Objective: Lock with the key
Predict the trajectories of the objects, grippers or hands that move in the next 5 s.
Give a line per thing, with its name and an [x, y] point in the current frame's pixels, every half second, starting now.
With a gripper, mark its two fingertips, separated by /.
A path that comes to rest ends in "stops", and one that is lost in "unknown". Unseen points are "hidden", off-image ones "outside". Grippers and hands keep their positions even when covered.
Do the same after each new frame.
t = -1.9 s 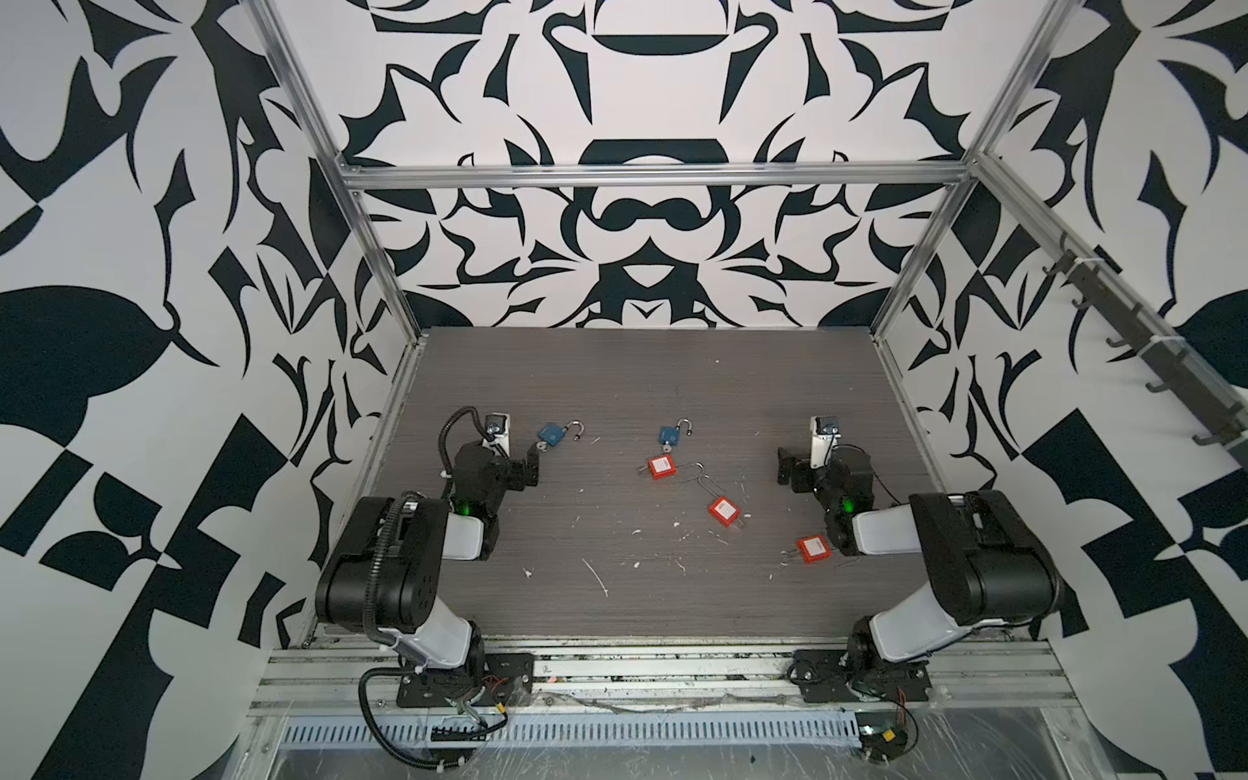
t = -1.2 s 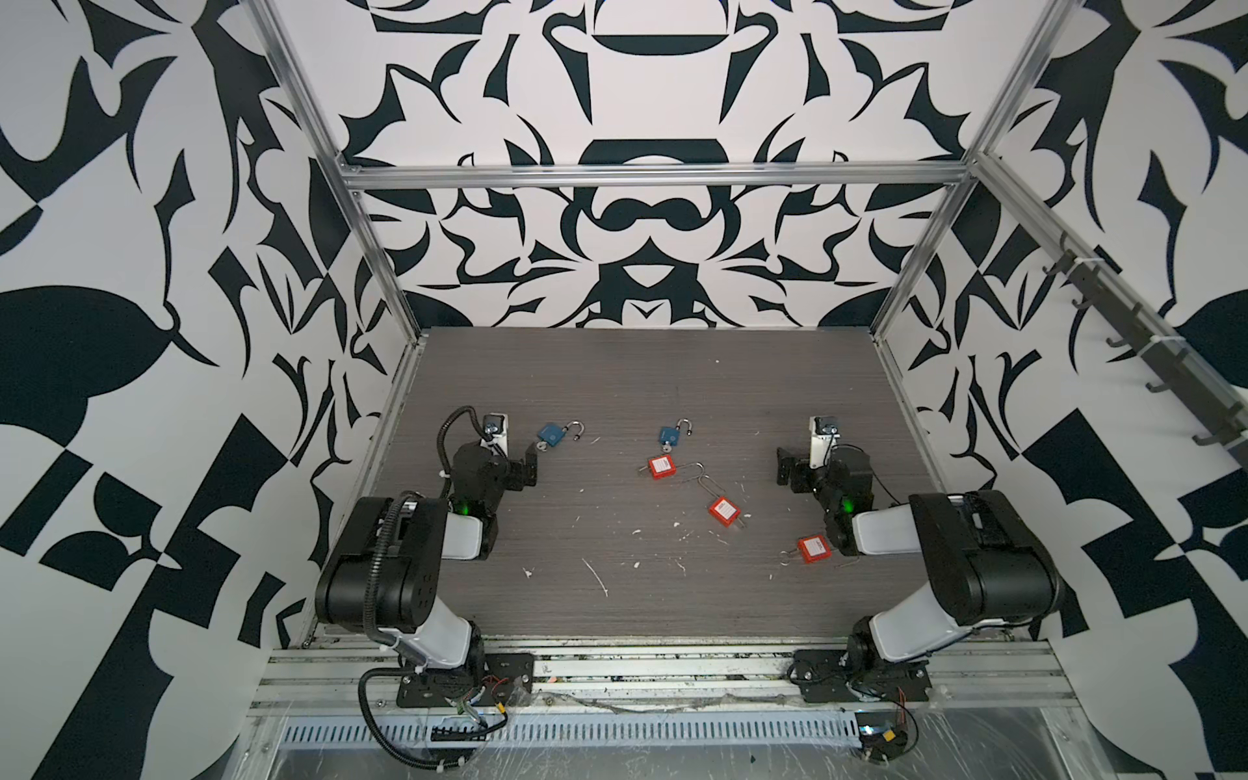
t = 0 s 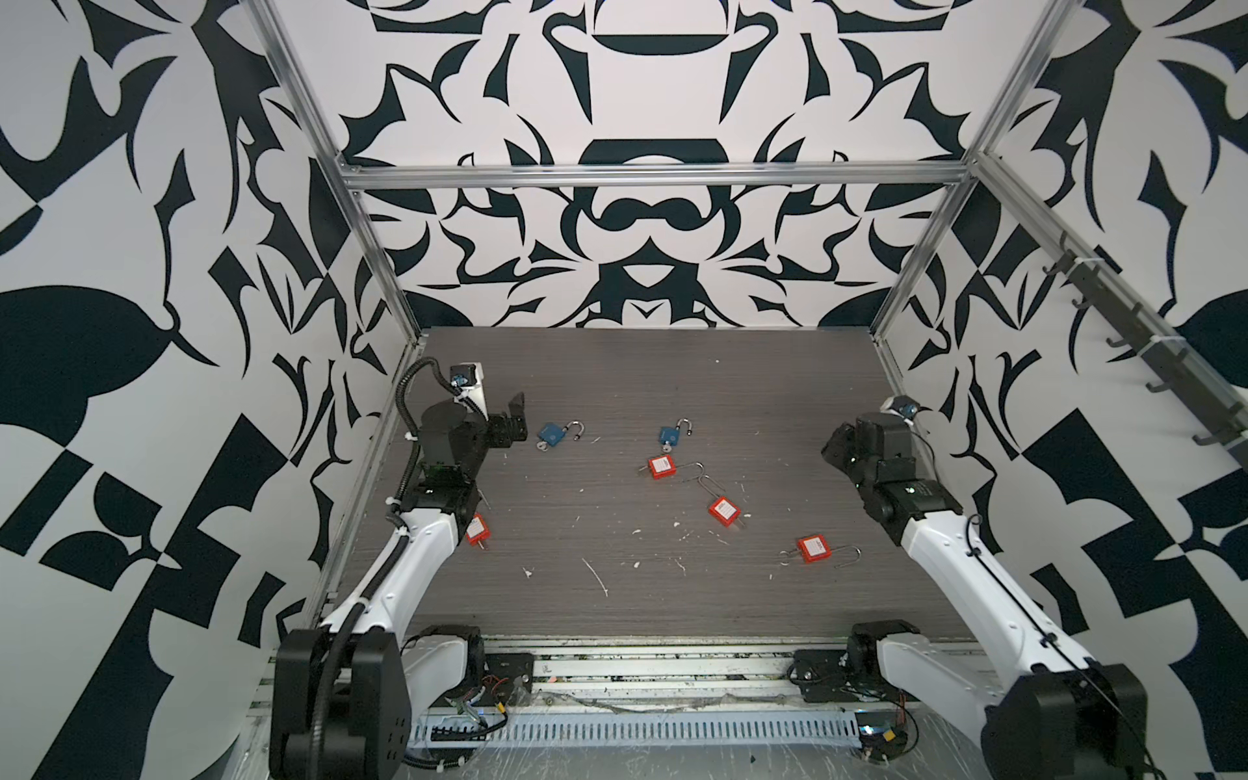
robot's left gripper: [471, 397]/[522, 396] [541, 423]/[588, 433] [555, 427]/[600, 438] [554, 430]/[599, 442] [554, 428]/[600, 440] [560, 420]/[605, 433] [563, 415]/[608, 430] [563, 417]/[608, 431] [576, 410]/[620, 425] stops
robot's right gripper: [835, 433]/[861, 449] [809, 506]/[833, 536] [807, 537]/[830, 570] [801, 534]/[825, 561] [783, 505]/[810, 517] [793, 513]/[821, 526] [790, 526]/[814, 539] [778, 520]/[799, 525] [778, 529]/[808, 535] [773, 516]/[800, 523] [774, 513]/[795, 518]

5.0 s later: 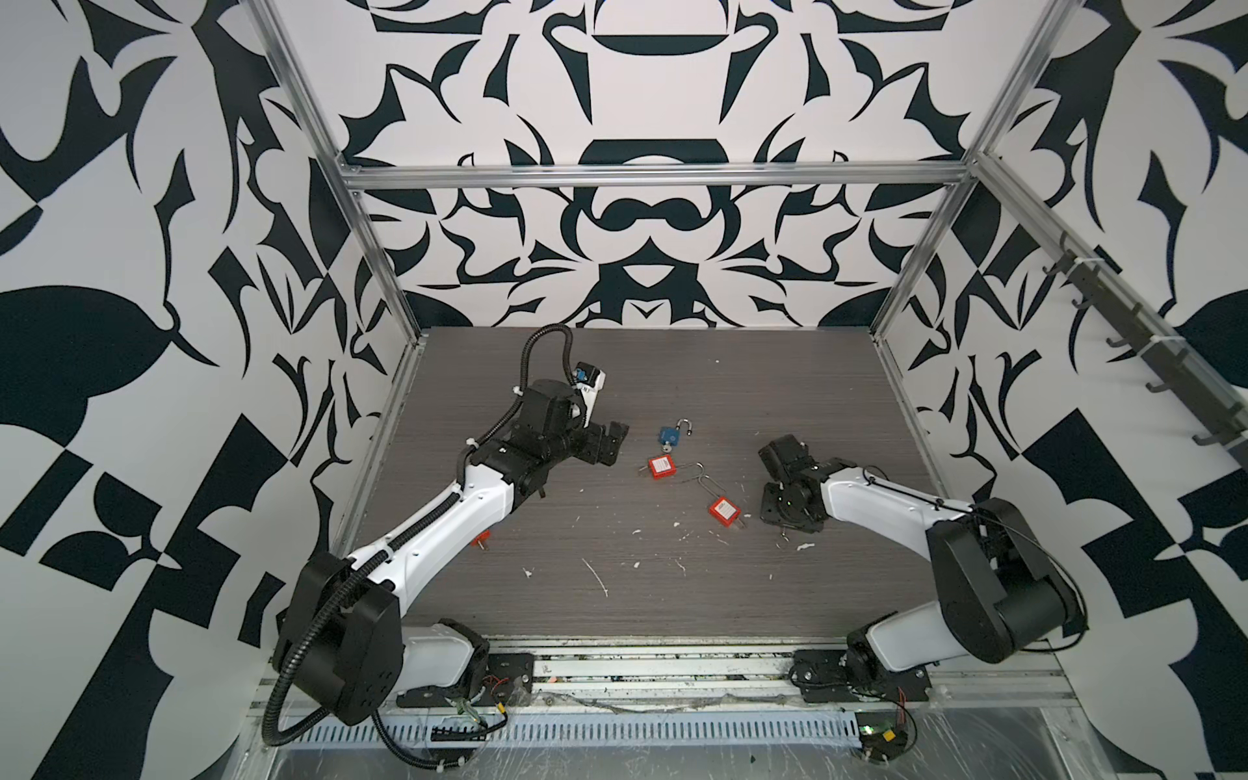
robot's left gripper: [583, 412]/[626, 428] [587, 407]/[630, 425] [607, 407]/[644, 436] [637, 416]/[660, 448] [668, 445]/[676, 471] [673, 457]/[676, 476] [676, 470]/[677, 478] [680, 475]/[680, 476] [674, 483]/[674, 484] stops
robot's right gripper: [774, 513]/[795, 518] [773, 513]/[792, 519] [758, 474]/[777, 471] [736, 494]/[745, 476] [722, 502]/[724, 480] [714, 506]/[716, 484] [710, 501]/[711, 479] [712, 507]/[712, 467] [722, 499]/[722, 456] [718, 504]/[717, 469] [710, 505]/[709, 493]

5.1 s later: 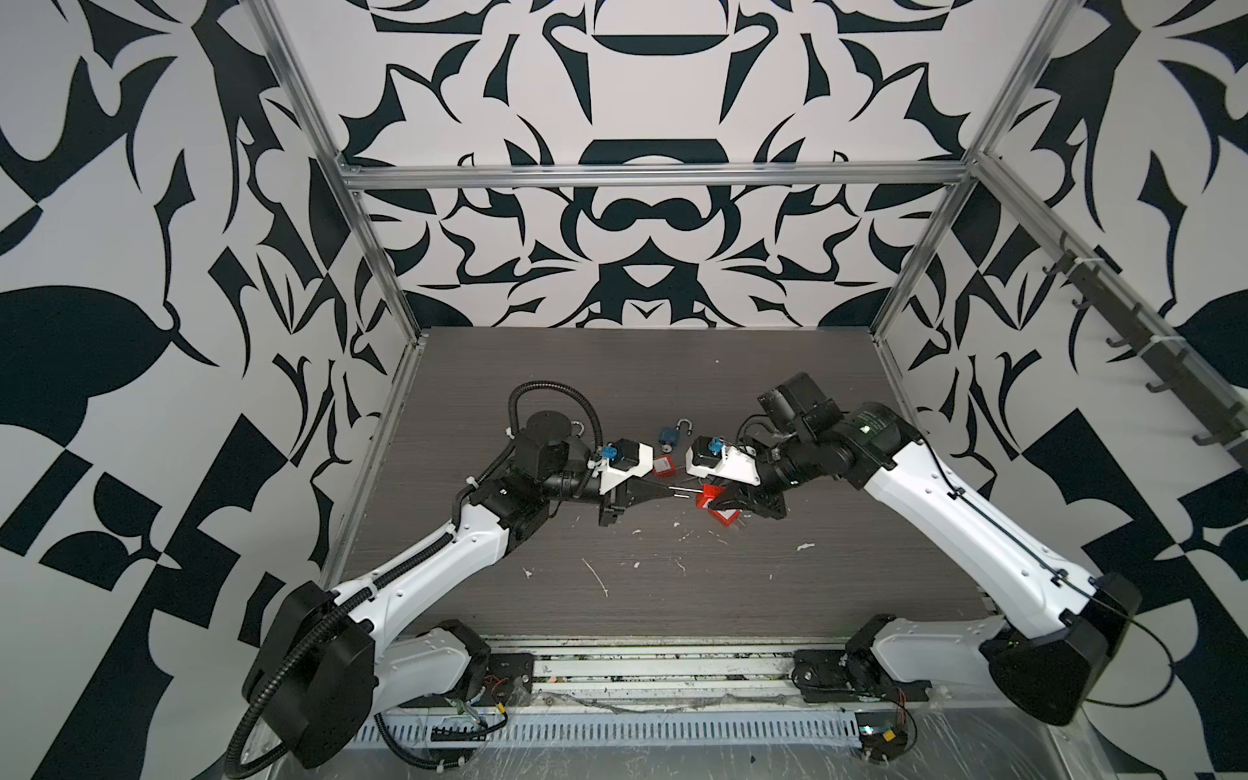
robot's right gripper: [709, 505]/[709, 494] [712, 513]/[711, 501] [710, 514]/[709, 503] [709, 512]/[708, 501] [702, 506]/[701, 495] [694, 507]/[693, 496] [684, 500]/[682, 471] [724, 499]/[725, 465] [744, 504]/[746, 478] [731, 516]/[733, 494] [727, 514]/[730, 484]

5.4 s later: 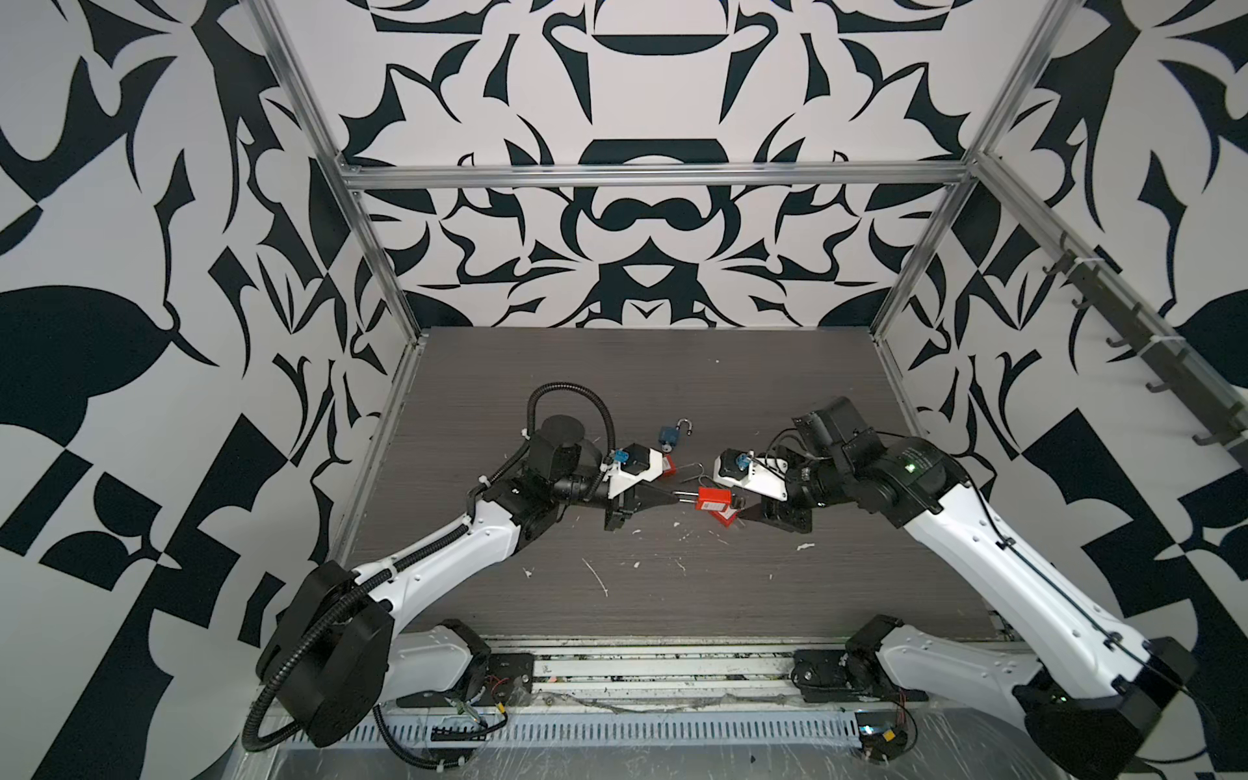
red padlock: [714, 499] [714, 499] [714, 498] [714, 499] [715, 501] [718, 507] [721, 509] [719, 511] [706, 507] [680, 514] [667, 528]
robot's left gripper: [680, 496]/[680, 497] [680, 496]/[680, 497] [680, 495]/[681, 496] [682, 493]/[682, 494] [684, 493]/[684, 494] [686, 497]/[686, 498] [685, 501]/[685, 502] [682, 504]/[682, 505] [673, 496]/[673, 497] [653, 499]/[653, 500] [644, 513]/[644, 513]
robot's right gripper: [737, 515]/[739, 485] [729, 504]/[729, 493] [732, 509]/[734, 488] [735, 504]/[737, 491] [736, 504]/[738, 488] [737, 509]/[737, 507] [741, 509]/[741, 508] [755, 514]/[755, 513] [757, 510]/[757, 509] [742, 492]/[743, 491] [730, 501]/[730, 500]

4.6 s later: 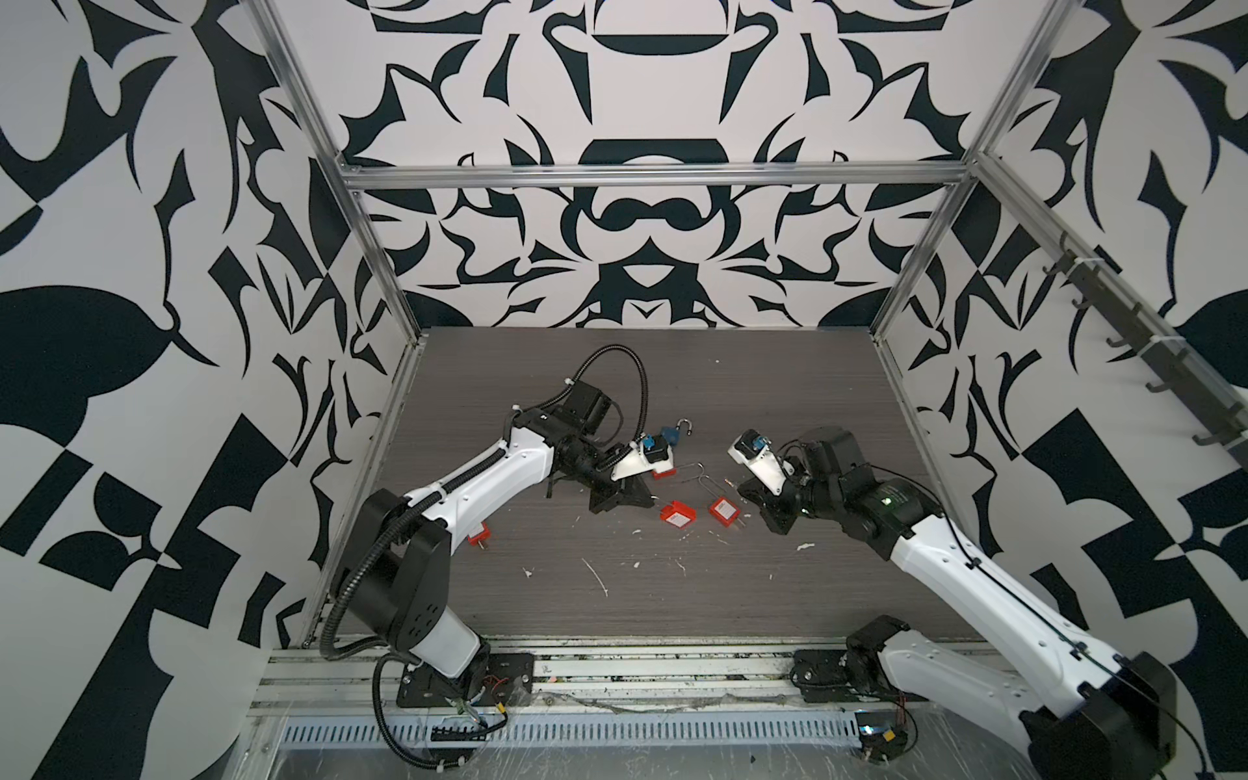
red padlock: [677, 515] [665, 530] [661, 534] [667, 532] [671, 530] [671, 530] [671, 530] [658, 540] stops
robot's left gripper: [652, 502]/[652, 502] [643, 514]/[643, 515] [641, 517]/[641, 518] [648, 514]/[649, 515] [653, 506]/[654, 509] [656, 482]/[660, 491] [625, 452]/[633, 462] [619, 451]/[628, 461] [618, 450]/[628, 460] [629, 452]/[644, 469] [644, 451]/[660, 470]
robot's right gripper: [739, 491]/[739, 491] [728, 502]/[729, 502] [714, 510]/[715, 509] [709, 510]/[710, 510] [704, 516]/[705, 516] [705, 524]/[706, 524] [688, 519]/[689, 519] [675, 539]/[675, 539] [676, 534]/[679, 533] [686, 513]/[722, 502] [722, 497]/[758, 488]

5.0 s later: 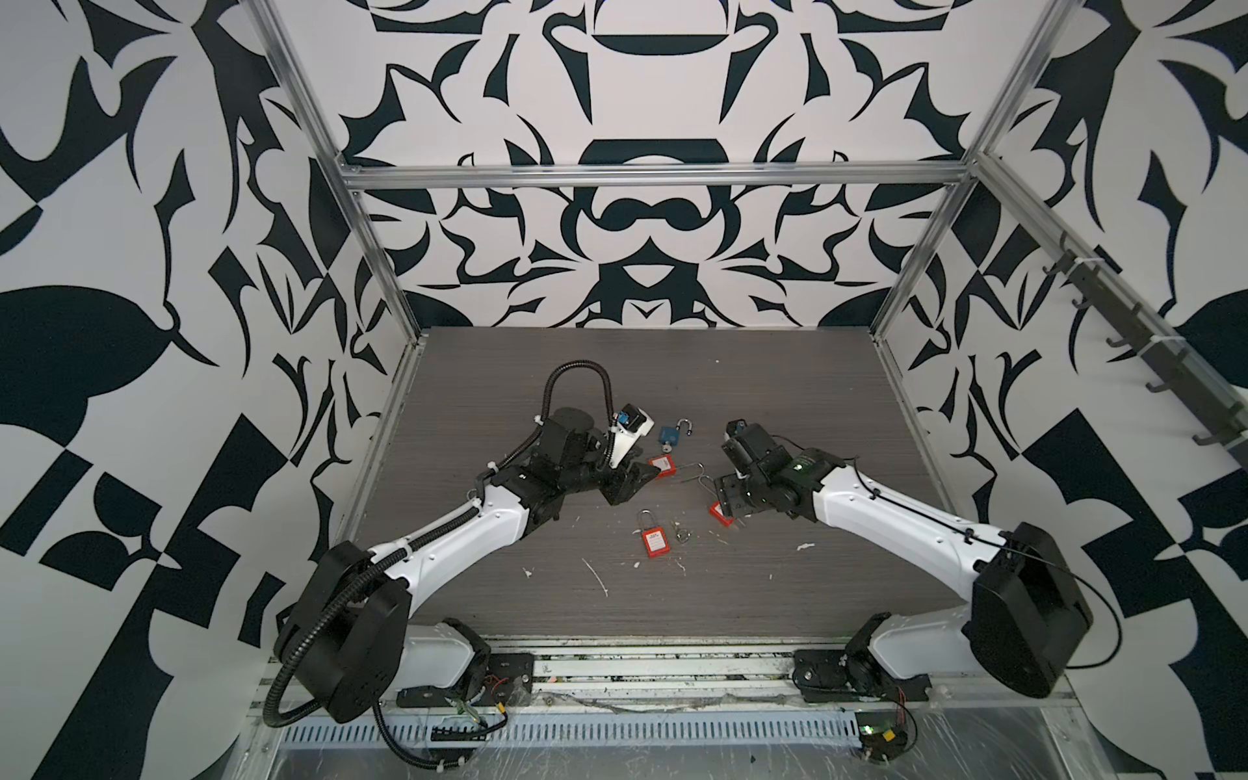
robot's left gripper: [644, 451]/[660, 470] [661, 433]/[679, 452] [661, 433]/[677, 454] [661, 441]/[676, 462] [659, 443]/[673, 465] [658, 461]/[668, 487] [662, 489]/[666, 513] [670, 497]/[671, 515] [673, 506]/[674, 511] stops
robot's right gripper: [722, 497]/[758, 488] [717, 516]/[746, 502] [713, 521]/[735, 511] [709, 521]/[732, 512] [710, 512]/[727, 505] [709, 513]/[720, 498] [713, 535]/[718, 514] [707, 538]/[710, 516] [707, 538]/[709, 517] [707, 549]/[709, 496] [720, 543]/[720, 508]

